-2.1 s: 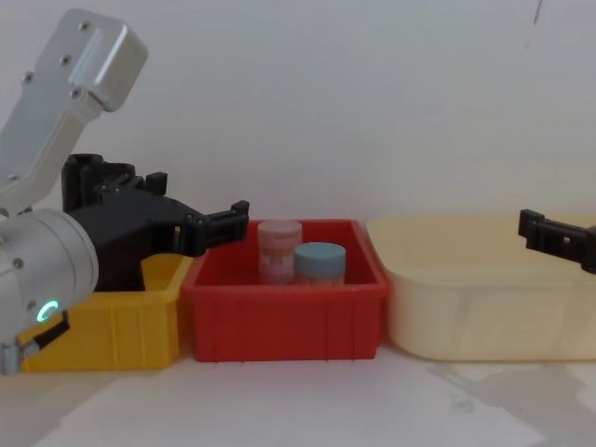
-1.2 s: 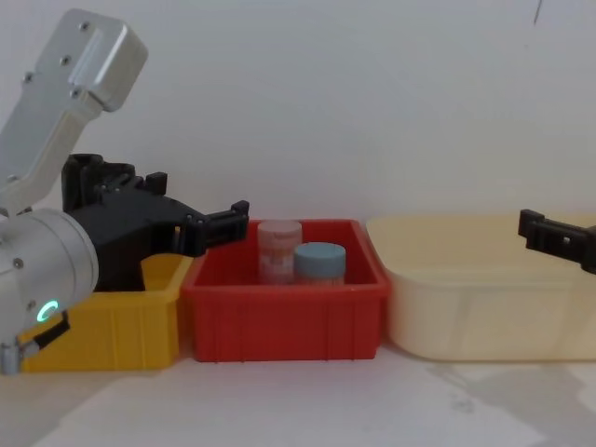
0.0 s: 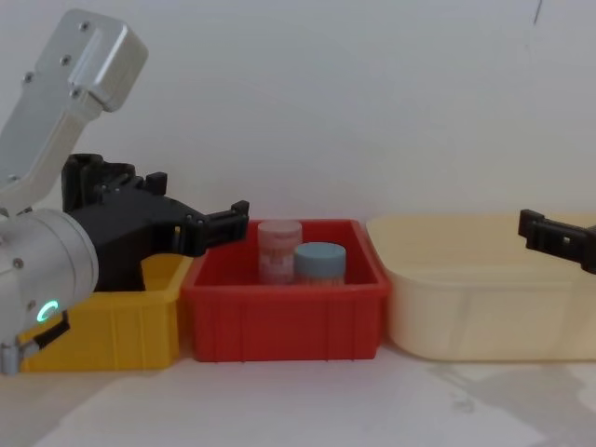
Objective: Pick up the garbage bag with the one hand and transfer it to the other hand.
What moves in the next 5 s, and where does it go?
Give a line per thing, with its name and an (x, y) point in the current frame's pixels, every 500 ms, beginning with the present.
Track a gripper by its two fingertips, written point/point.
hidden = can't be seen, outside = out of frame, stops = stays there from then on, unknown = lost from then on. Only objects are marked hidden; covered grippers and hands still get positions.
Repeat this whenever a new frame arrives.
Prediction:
left gripper: (244, 220)/(161, 185) (244, 215)/(162, 182) (237, 149)/(157, 122) (183, 109)/(128, 90) (69, 126)/(21, 117) (38, 143)/(0, 135) (27, 159)/(0, 151) (76, 182)/(15, 165) (102, 191)/(51, 179) (130, 194)/(72, 183) (158, 197)/(94, 186)
right gripper: (523, 226)/(594, 212) (515, 220)/(594, 207) (435, 157)/(517, 152) (350, 119)/(408, 115) (285, 129)/(334, 122) (262, 154)/(305, 146) (250, 182)/(287, 174) (257, 200)/(294, 191) (264, 221)/(300, 210) (263, 233)/(299, 221) (263, 244)/(298, 231)

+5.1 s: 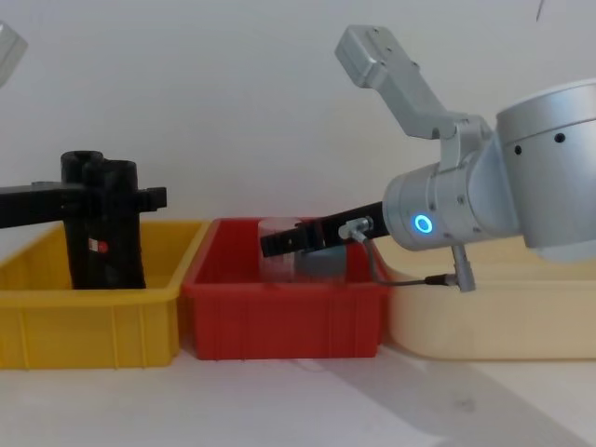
black garbage bag roll: (114, 242) (114, 242) (114, 242) (114, 242) (114, 242) (114, 242) (113, 242) (111, 241) (110, 241) (117, 211) (129, 160)
toothpick jar with blue lid: (319, 284) (318, 283) (318, 283) (318, 283) (318, 283) (318, 283) (317, 283) (315, 283) (315, 283) (320, 251) (330, 199)
left gripper: (164, 197)/(98, 187) (162, 204)/(96, 194) (160, 209)/(94, 198) (157, 213)/(92, 201) (155, 215)/(91, 202) (157, 216)/(92, 204) (156, 217)/(96, 206) (151, 216)/(105, 207) (146, 216)/(110, 207) (151, 184)/(118, 176) (163, 130)/(128, 123)
right gripper: (263, 247)/(298, 233) (260, 250)/(294, 236) (258, 243)/(292, 230) (256, 234)/(290, 221) (262, 244)/(296, 231) (272, 258)/(305, 243) (280, 267)/(310, 252) (283, 273)/(307, 259) (283, 275)/(306, 262) (289, 241)/(311, 229) (300, 185)/(322, 175)

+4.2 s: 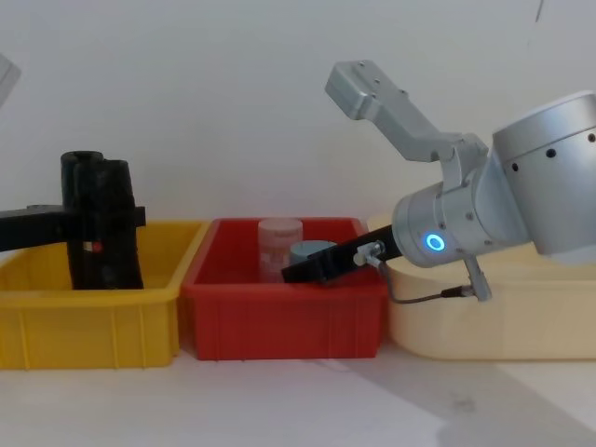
black garbage bag roll: (109, 241) (122, 190) (135, 140) (191, 88) (276, 36) (319, 24) (329, 22) stops
toothpick jar with blue lid: (315, 283) (324, 230) (333, 178) (381, 142) (453, 118) (500, 160) (493, 245) (495, 266) stops
left gripper: (143, 216)/(112, 208) (155, 162)/(122, 155) (167, 109)/(132, 102) (222, 58)/(189, 54) (305, 10)/(278, 9) (346, 0)/(320, 0) (355, 0)/(330, 0) stops
right gripper: (283, 275)/(305, 262) (294, 218)/(316, 207) (304, 162)/(326, 153) (352, 125)/(374, 118) (426, 102)/(448, 96) (471, 145)/(494, 137) (475, 165)/(505, 156) (471, 166)/(506, 156) (443, 134)/(484, 126) (385, 90)/(433, 85) (362, 79)/(416, 73)

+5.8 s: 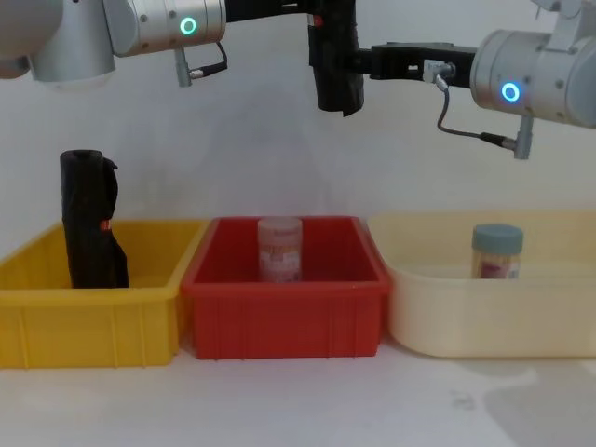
black garbage bag roll: (332, 20) (332, 20) (332, 20) (332, 20) (332, 20) (332, 20) (330, 20) (330, 20) (330, 20) (345, 21) (400, 31)
right gripper: (325, 60)/(388, 53) (313, 60)/(377, 53) (309, 64)/(372, 55) (304, 68)/(369, 56) (297, 68)/(364, 56) (291, 68)/(359, 55) (296, 65)/(350, 55) (300, 63)/(343, 55) (299, 63)/(343, 55) (315, 65)/(358, 56) (370, 78)/(412, 68)

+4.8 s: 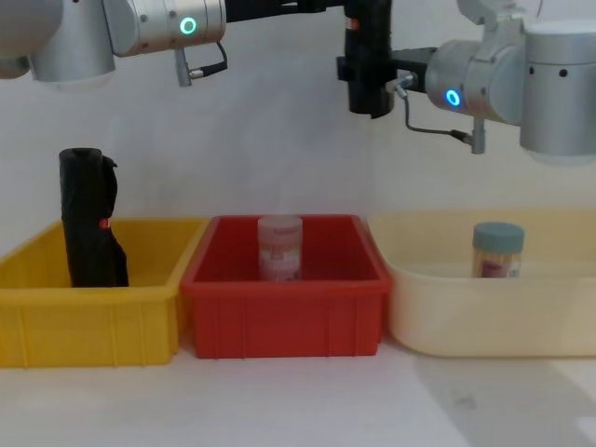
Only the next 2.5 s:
black garbage bag roll: (369, 22) (447, 44) (536, 61) (535, 96) (534, 131) (534, 153)
right gripper: (339, 68)/(381, 59) (417, 92)/(458, 82) (499, 103)/(542, 95) (493, 111)/(551, 101) (488, 119)/(559, 107) (484, 124)/(564, 111)

